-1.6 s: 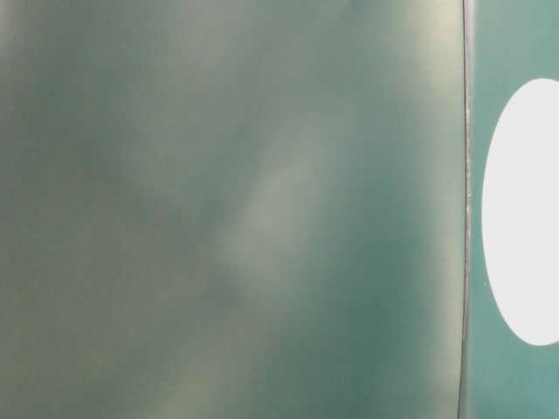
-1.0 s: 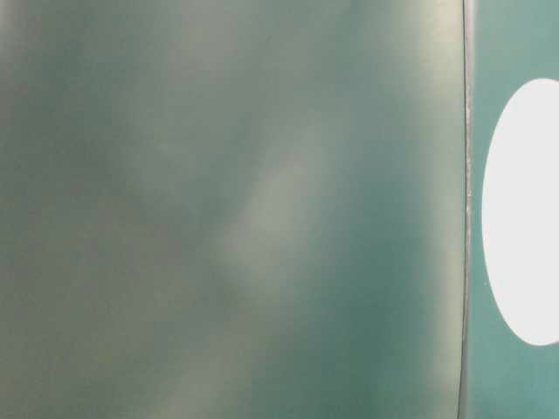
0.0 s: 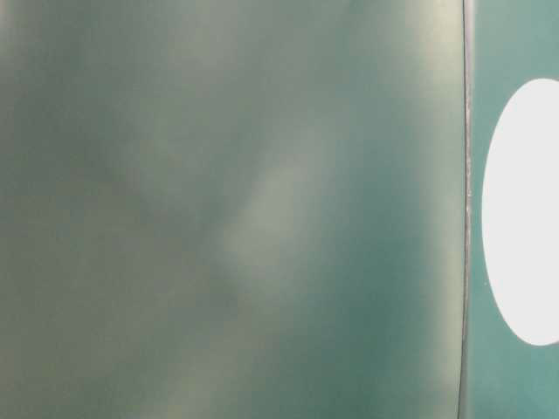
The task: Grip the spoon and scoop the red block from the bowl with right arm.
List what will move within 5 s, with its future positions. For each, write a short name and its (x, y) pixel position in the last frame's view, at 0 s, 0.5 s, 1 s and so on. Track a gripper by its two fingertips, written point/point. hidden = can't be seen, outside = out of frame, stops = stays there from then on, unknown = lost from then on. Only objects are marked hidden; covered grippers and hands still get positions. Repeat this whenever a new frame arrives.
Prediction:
red plastic spoon: hidden hidden hidden hidden hidden hidden hidden hidden hidden (500, 18) (445, 37)

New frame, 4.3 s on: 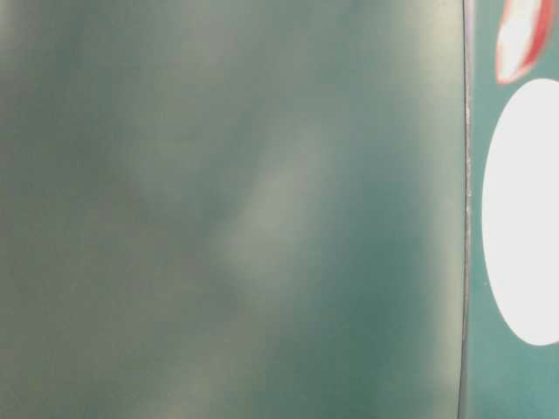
red plastic spoon: (523, 10) (468, 29) (413, 47) (406, 77) (458, 97) (490, 107) (510, 113) (529, 119) (541, 140) (542, 173) (532, 200)
black robot gripper: outside outside outside (348, 19)/(352, 15) (396, 54)/(398, 51) (429, 74)/(431, 71) (453, 84)/(454, 81) (477, 93)/(477, 90) (491, 115)/(490, 112) (492, 145)/(490, 142) (480, 167)/(480, 164)

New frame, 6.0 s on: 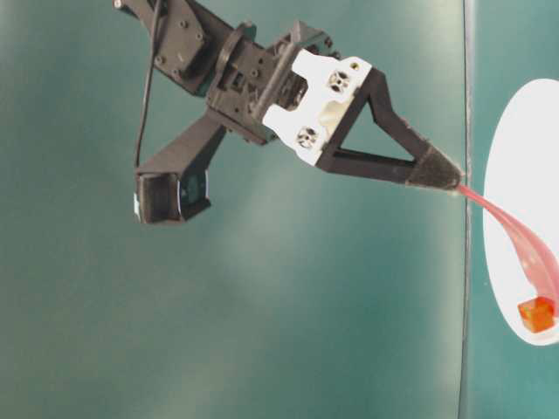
red plastic spoon: (507, 223) (501, 221) (498, 226) (508, 215) (490, 184) (473, 165) (451, 166) (431, 167) (416, 168) (400, 168) (390, 169)
red-orange block: (536, 314) (529, 315) (524, 312) (535, 287) (511, 254) (488, 234) (460, 237) (437, 238) (420, 239) (403, 239) (392, 240)
black robot gripper: (458, 182)/(458, 180) (453, 181)/(453, 179) (450, 185)/(451, 182) (460, 171)/(461, 168) (447, 137)/(450, 133) (433, 114)/(438, 111) (412, 113)/(417, 109) (393, 113)/(399, 108) (377, 113)/(385, 107) (362, 113)/(370, 107) (351, 113)/(360, 107)

